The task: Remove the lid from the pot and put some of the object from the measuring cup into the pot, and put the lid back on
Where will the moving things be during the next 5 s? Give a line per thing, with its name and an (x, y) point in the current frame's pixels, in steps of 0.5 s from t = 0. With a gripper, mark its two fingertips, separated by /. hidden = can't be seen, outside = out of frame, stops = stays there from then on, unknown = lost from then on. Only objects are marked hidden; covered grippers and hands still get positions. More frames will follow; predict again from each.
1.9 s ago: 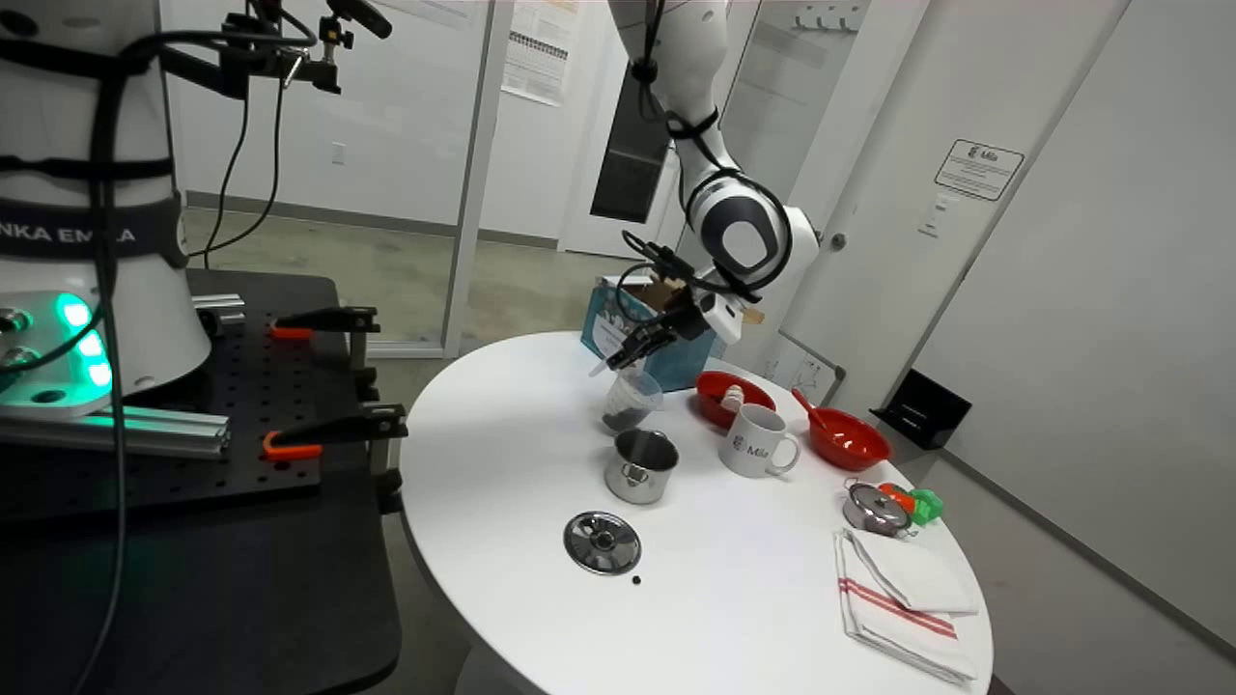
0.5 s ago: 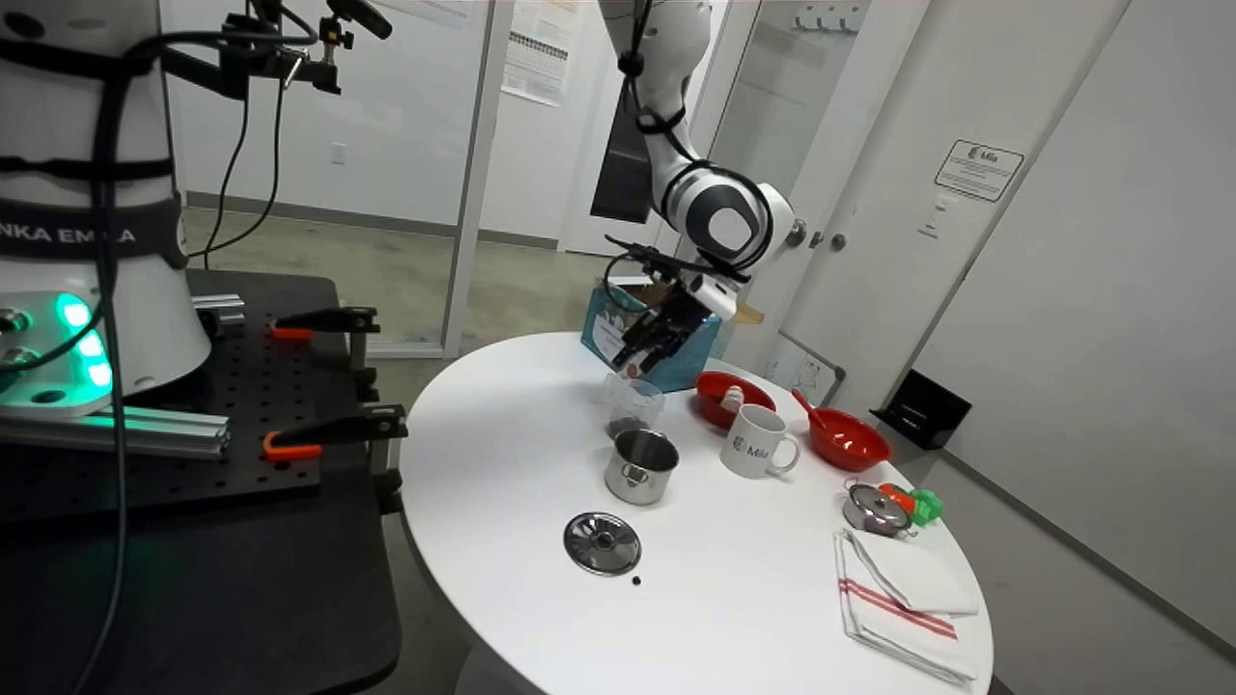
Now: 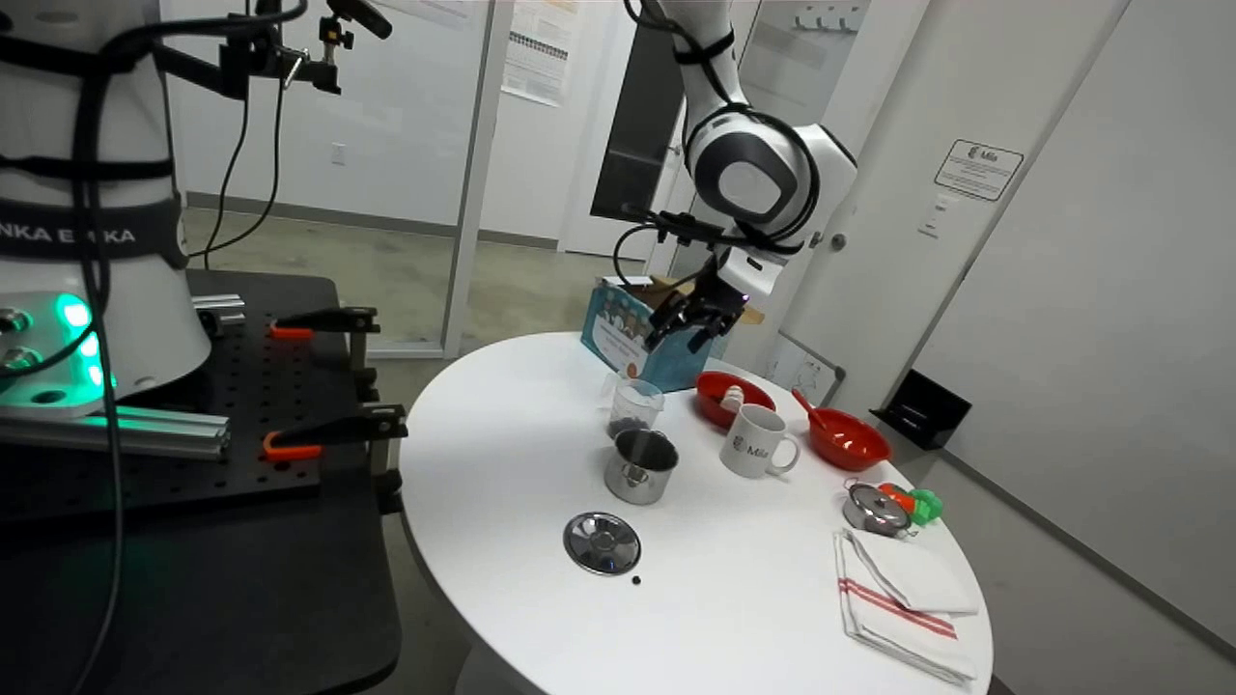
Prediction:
gripper: (650, 351)/(689, 351) (631, 393)/(689, 400) (595, 439)/(665, 461) (571, 457)/(638, 494) (589, 461)/(646, 503) (588, 480)/(625, 525) (582, 487)/(593, 539) (585, 484)/(590, 536) (597, 503)/(595, 557) (602, 499)/(599, 554) (608, 506)/(609, 560)

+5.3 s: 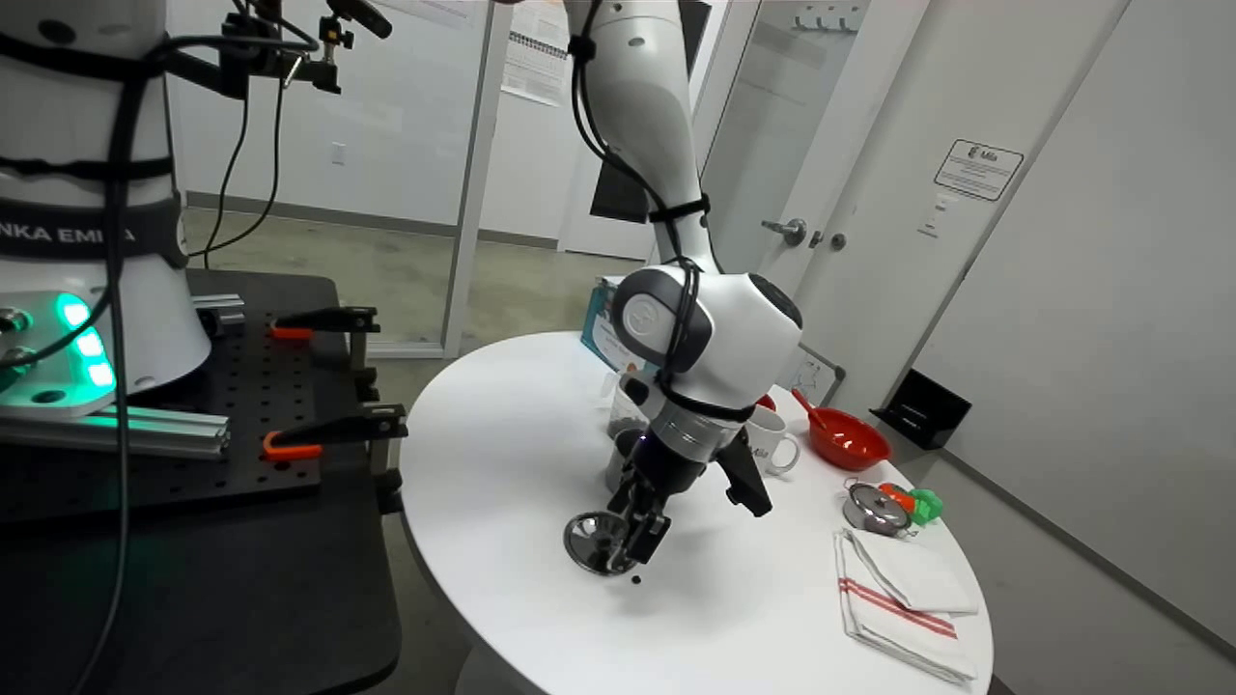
round metal lid: (603, 543) (603, 543) (603, 552) (612, 525) (639, 494) (665, 451) (657, 440) (647, 433) (637, 425) (640, 431) (651, 445)
gripper: (612, 511)/(614, 565) (607, 530)/(608, 568) (607, 545)/(607, 551) (615, 519)/(615, 520) (643, 490)/(644, 491) (669, 442)/(670, 443) (692, 438)/(693, 439) (661, 427)/(662, 427) (641, 419)/(642, 420) (642, 426)/(643, 427) (657, 438)/(658, 438)

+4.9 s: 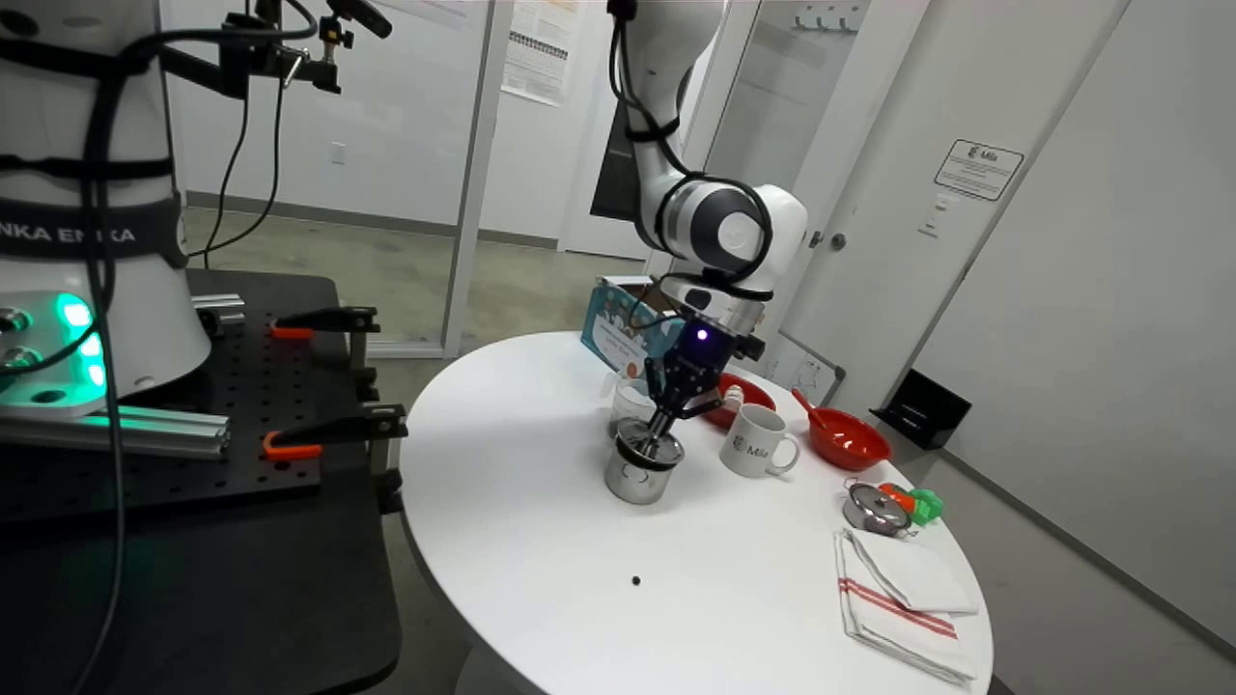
gripper: (655, 436)/(656, 437) (667, 446)/(668, 446) (670, 447)/(671, 447) (664, 444)/(664, 445) (648, 446)/(649, 446) (633, 448)/(634, 449) stops

